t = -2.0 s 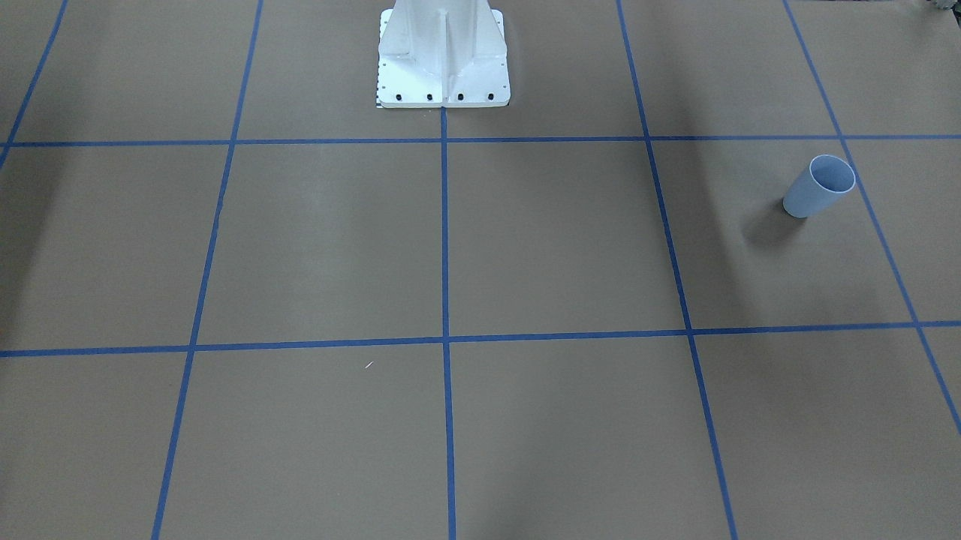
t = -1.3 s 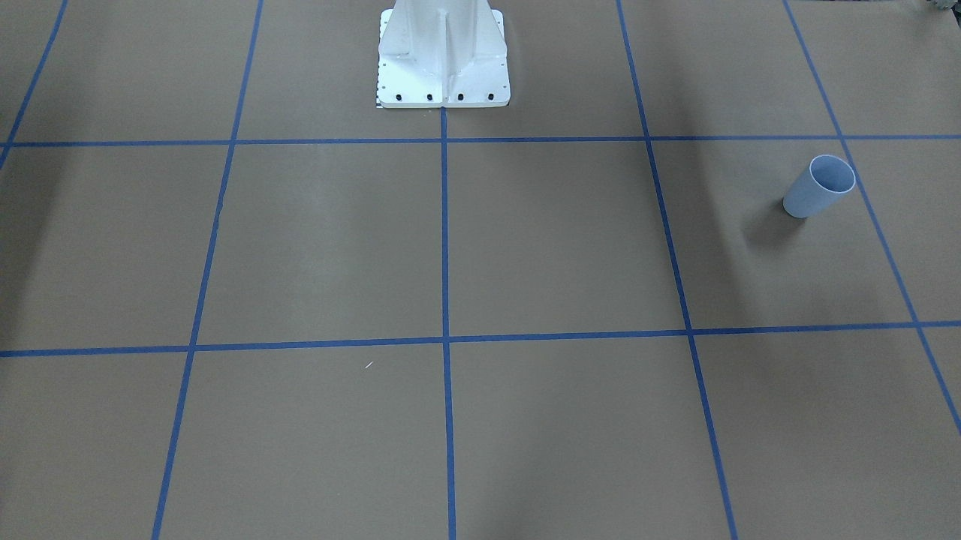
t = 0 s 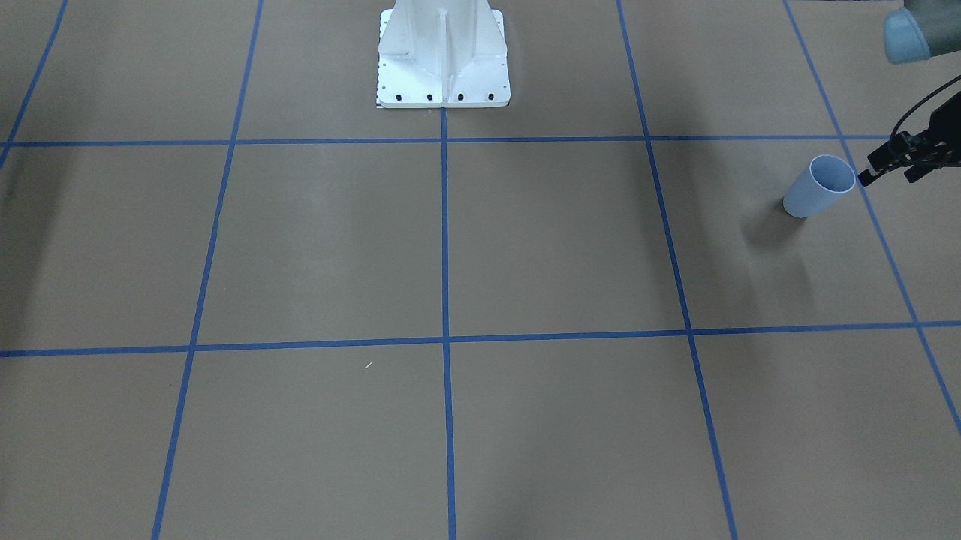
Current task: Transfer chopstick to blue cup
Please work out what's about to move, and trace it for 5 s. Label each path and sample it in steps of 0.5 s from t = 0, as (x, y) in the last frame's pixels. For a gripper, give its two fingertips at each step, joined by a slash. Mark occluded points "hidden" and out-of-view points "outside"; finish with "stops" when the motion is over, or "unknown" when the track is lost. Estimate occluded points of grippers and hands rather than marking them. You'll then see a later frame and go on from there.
blue cup: (818, 186) (818, 186) (818, 186) (818, 186) (802, 193) (775, 203) (739, 217) (609, 264) (517, 274) (450, 280) (445, 278)
robot's left gripper: (906, 180)/(863, 183) (871, 171)/(829, 173) (869, 168)/(827, 170) (869, 179)/(829, 181) (844, 184)/(832, 184) (817, 167)/(815, 168) (768, 210)/(766, 210) (639, 253)/(637, 253) (497, 268)/(495, 269) (472, 268)/(470, 268) (468, 266)/(461, 267)

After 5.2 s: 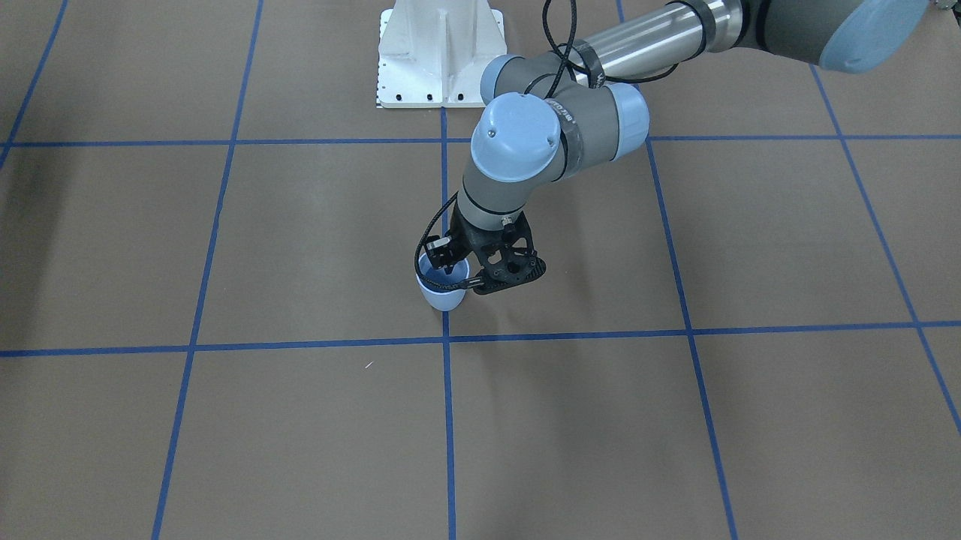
robot's left gripper: (478, 259)/(451, 266) (533, 250)/(479, 263) (598, 259)/(543, 271) (603, 258)/(547, 270) (631, 243)/(577, 255) (644, 242)/(592, 255) stops

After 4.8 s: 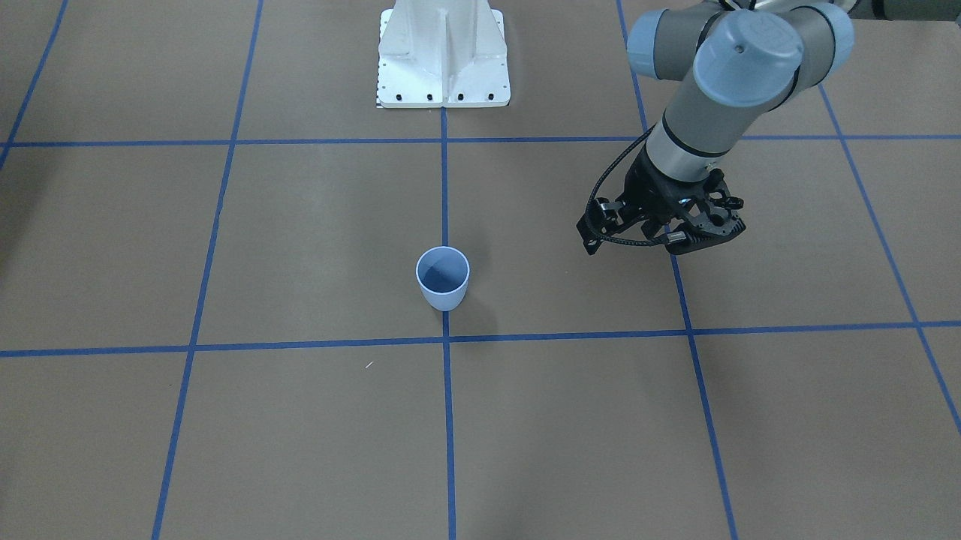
pink chopstick: hidden hidden (17, 302) (179, 285) (341, 268) (424, 259) (429, 258) (434, 260) (440, 274) (446, 287) (447, 291)
robot's left gripper: (643, 235)/(590, 248) (649, 237)/(596, 249) (780, 271)/(719, 279) outside/(942, 312) outside outside outside outside outside outside outside
robot's right gripper: outside outside outside (226, 264)/(218, 267) (392, 251)/(385, 254) (413, 259)/(406, 261) (423, 254)/(416, 256) (435, 249)/(424, 252) (413, 235)/(350, 255) (194, 242)/(118, 266) outside

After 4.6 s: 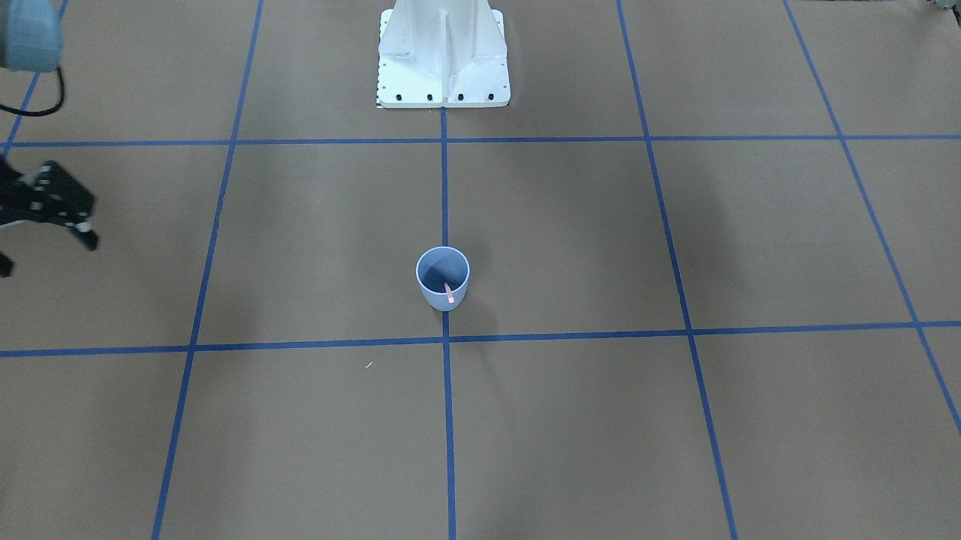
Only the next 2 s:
robot's right gripper: (100, 242)/(22, 266) outside outside outside outside

